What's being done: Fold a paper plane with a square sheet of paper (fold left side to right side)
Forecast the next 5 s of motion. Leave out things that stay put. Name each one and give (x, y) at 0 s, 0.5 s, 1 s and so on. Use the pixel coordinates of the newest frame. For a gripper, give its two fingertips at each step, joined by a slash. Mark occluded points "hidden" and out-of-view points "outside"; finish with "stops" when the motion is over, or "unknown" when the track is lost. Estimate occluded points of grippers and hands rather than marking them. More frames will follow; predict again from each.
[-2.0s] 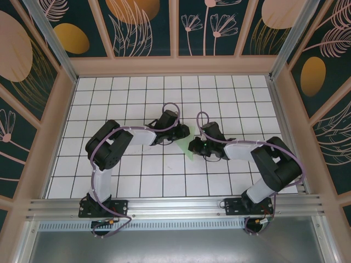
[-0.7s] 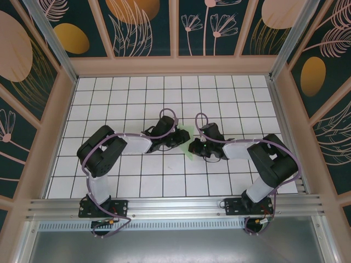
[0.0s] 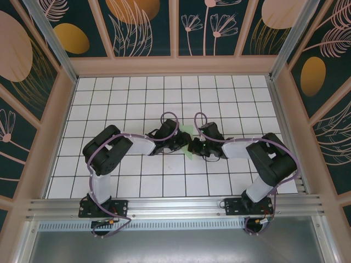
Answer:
light green folded paper: (184, 138) (185, 138) (185, 136) (186, 135) (186, 135) (186, 135) (187, 135) (188, 134) (189, 133) stops
robot's left gripper: (187, 142)/(191, 140) (185, 140)/(190, 137) (185, 138)/(190, 135) (186, 133)/(191, 130) (183, 122)/(189, 118) (176, 119)/(182, 116) (188, 131)/(193, 129) (189, 130)/(194, 127) (190, 127)/(195, 124) (190, 125)/(196, 121) (181, 112)/(186, 109)

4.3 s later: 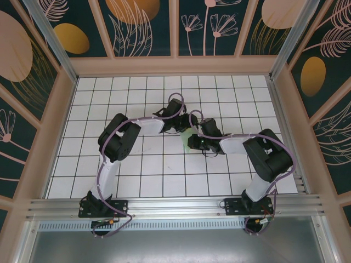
robot's left gripper: (190, 125)/(196, 122) (184, 115)/(189, 112) (184, 112)/(189, 109) (189, 118)/(194, 116) (193, 118)/(198, 115) (192, 117)/(197, 114) (186, 114)/(192, 111) (174, 107)/(181, 105) (173, 121)/(179, 119) (181, 135)/(187, 132) (186, 133)/(192, 130)
robot's right gripper: (189, 144)/(190, 144) (189, 144)/(190, 144) (189, 144)/(190, 144) (189, 144)/(190, 144) (189, 144)/(190, 144) (189, 144)/(190, 145) (189, 145)/(190, 145) (188, 147)/(190, 147) (194, 138)/(202, 137) (206, 142)/(213, 143) (209, 142)/(216, 144)

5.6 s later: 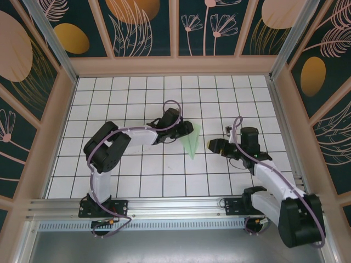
light green folded paper: (190, 138) (190, 138) (190, 138) (189, 123) (181, 118) (181, 117) (182, 117) (183, 117) (182, 117) (184, 116) (187, 115)
robot's left gripper: (185, 131)/(191, 128) (177, 126)/(184, 123) (173, 127)/(181, 124) (165, 116)/(174, 113) (176, 112)/(181, 112) (180, 113)/(182, 113) (181, 113)/(181, 113) (182, 113)/(182, 113) (182, 112)/(182, 112) (181, 113)/(182, 113) (153, 113)/(162, 112)
robot's right gripper: (208, 144)/(214, 146) (199, 139)/(204, 141) (193, 138)/(195, 139) (196, 124)/(196, 124) (191, 124)/(191, 123) (188, 125)/(188, 125) (191, 121)/(193, 119) (192, 139)/(196, 134) (187, 140)/(188, 137) (188, 140)/(188, 139) (190, 134)/(190, 134)

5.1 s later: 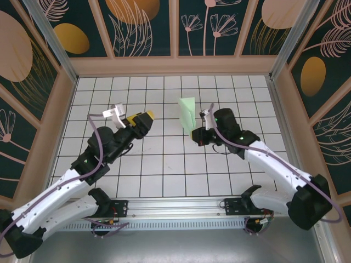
light green folded paper: (188, 115) (195, 128) (195, 138) (194, 139) (194, 139) (194, 140) (193, 142) (192, 145) (192, 146) (189, 147) (188, 148)
robot's left gripper: (143, 114)/(152, 112) (125, 123)/(136, 119) (127, 125)/(139, 120) (141, 126)/(153, 122) (174, 134)/(185, 130) (185, 134)/(193, 131) (187, 135)/(187, 135) (186, 139)/(186, 140) (185, 140)/(185, 140) (181, 140)/(181, 140) (175, 142)/(181, 142)
robot's right gripper: (191, 135)/(192, 134) (207, 142)/(208, 141) (197, 155)/(203, 150) (189, 147)/(203, 142) (206, 131)/(223, 131) (209, 132)/(224, 133) (214, 134)/(221, 136) (204, 140)/(208, 139) (200, 143)/(201, 143) (198, 146)/(199, 146) (198, 147)/(198, 148)

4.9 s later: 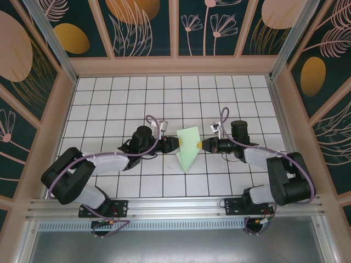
robot's left gripper: (177, 141)/(181, 141) (170, 141)/(177, 142) (183, 158)/(193, 161) (182, 157)/(193, 160) (181, 158)/(190, 160) (182, 158)/(192, 160) (184, 158)/(192, 160) (184, 160)/(191, 161) (184, 161)/(191, 162) (184, 161)/(191, 163) (184, 160)/(194, 162)
robot's right gripper: (198, 145)/(198, 145) (196, 147)/(197, 147) (195, 145)/(196, 145) (193, 146)/(194, 146) (191, 147)/(192, 147) (193, 144)/(193, 144) (193, 143)/(193, 143) (197, 135)/(202, 139) (194, 149)/(197, 151) (188, 150)/(193, 153) (187, 151)/(192, 153)

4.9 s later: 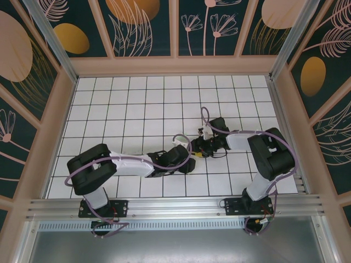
robot's left gripper: (184, 161)/(193, 163) (176, 154)/(187, 154) (174, 149)/(184, 147) (180, 147)/(186, 145) (178, 145)/(178, 145) (178, 145)/(178, 145) (178, 145)/(178, 145) (178, 145)/(178, 145) (178, 145)/(178, 145) (176, 146)/(176, 146) (175, 146)/(175, 146)
robot's right gripper: (187, 151)/(192, 153) (187, 151)/(192, 154) (187, 151)/(192, 154) (187, 151)/(192, 154) (187, 151)/(192, 154) (187, 150)/(192, 150) (188, 163)/(192, 163) (188, 167)/(192, 167) (189, 168)/(191, 168) (186, 168)/(192, 167) (189, 159)/(196, 159)

